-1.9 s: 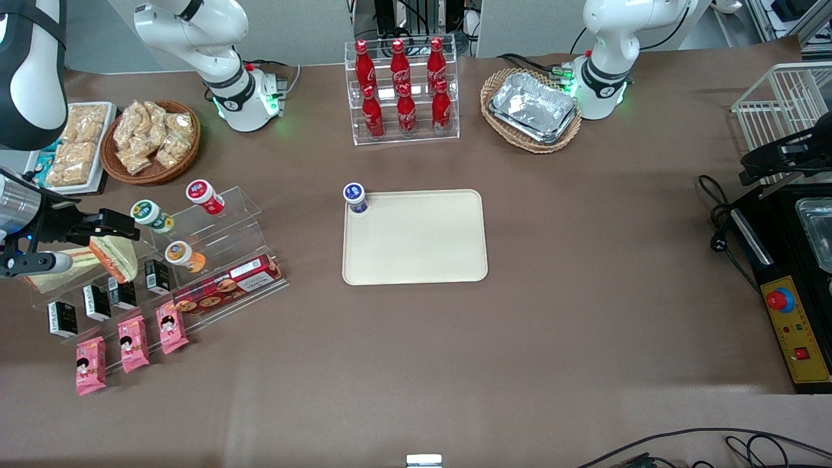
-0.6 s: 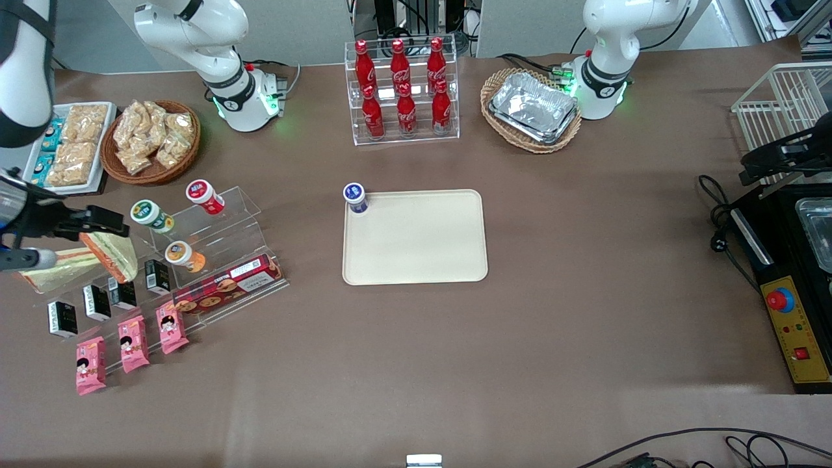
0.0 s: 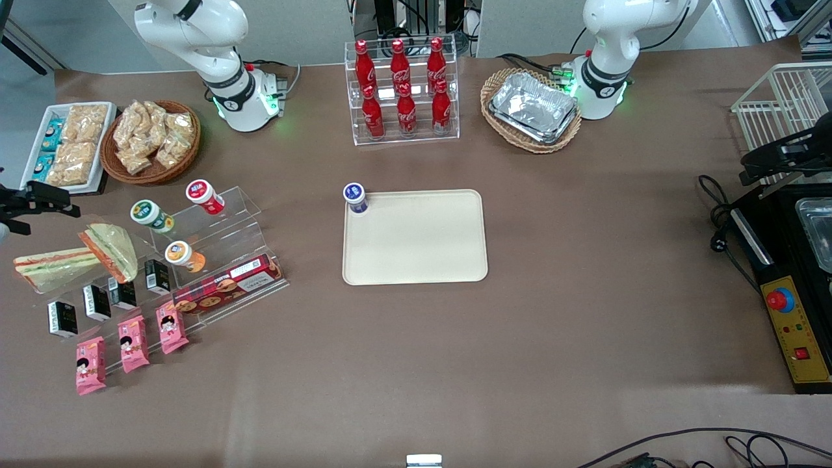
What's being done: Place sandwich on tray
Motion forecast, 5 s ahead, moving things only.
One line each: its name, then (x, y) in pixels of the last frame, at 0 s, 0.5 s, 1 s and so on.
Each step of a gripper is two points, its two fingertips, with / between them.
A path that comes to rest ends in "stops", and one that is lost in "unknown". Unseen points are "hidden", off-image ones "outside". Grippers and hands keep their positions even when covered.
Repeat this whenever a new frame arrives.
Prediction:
black robot gripper: (79, 213)/(70, 198) (64, 205)/(55, 190) (52, 205)/(18, 246) (39, 214)/(18, 258) (47, 222)/(28, 266) (46, 236)/(38, 280) (47, 235)/(44, 277) (47, 234)/(47, 275) (53, 242)/(53, 278) (51, 254)/(53, 275) (41, 260)/(44, 272)

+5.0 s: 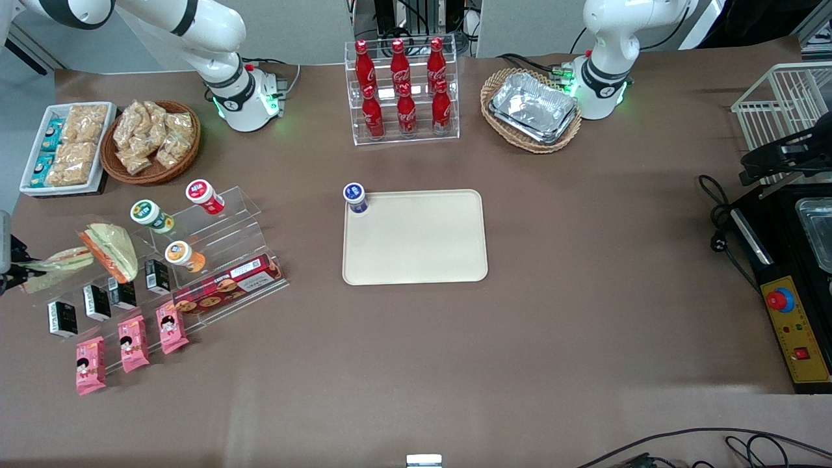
wrapped triangular sandwich: (56, 268) (65, 252) (100, 244) (183, 235) (280, 236) (349, 242) (389, 246) (401, 249) (412, 253) (416, 259) (416, 259)
black robot gripper: (40, 260)/(44, 273) (49, 245)/(49, 258) (83, 238)/(79, 251) (166, 229)/(162, 242) (270, 229)/(266, 242) (354, 233)/(349, 248) (400, 237)/(395, 253) (410, 241)/(405, 256) (420, 245)/(415, 259) (421, 250)/(411, 268) (412, 250)/(394, 274)

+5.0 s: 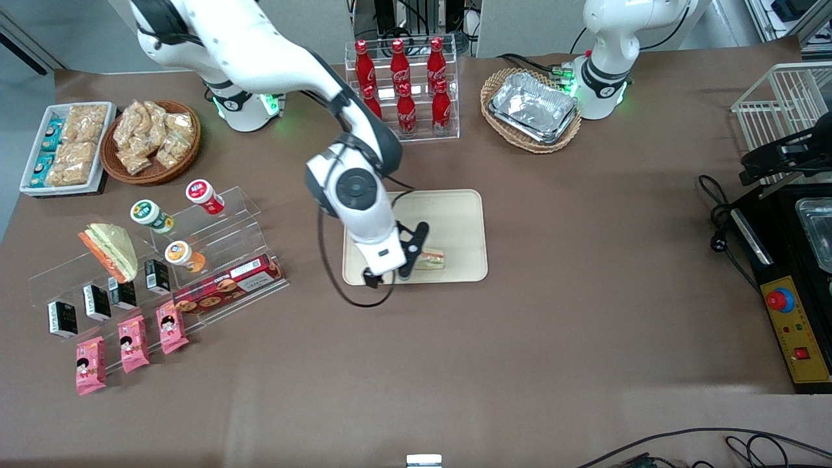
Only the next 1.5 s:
black robot gripper: (415, 251)/(397, 274) (334, 232)/(309, 267) (232, 227)/(222, 252) (172, 225)/(170, 243)

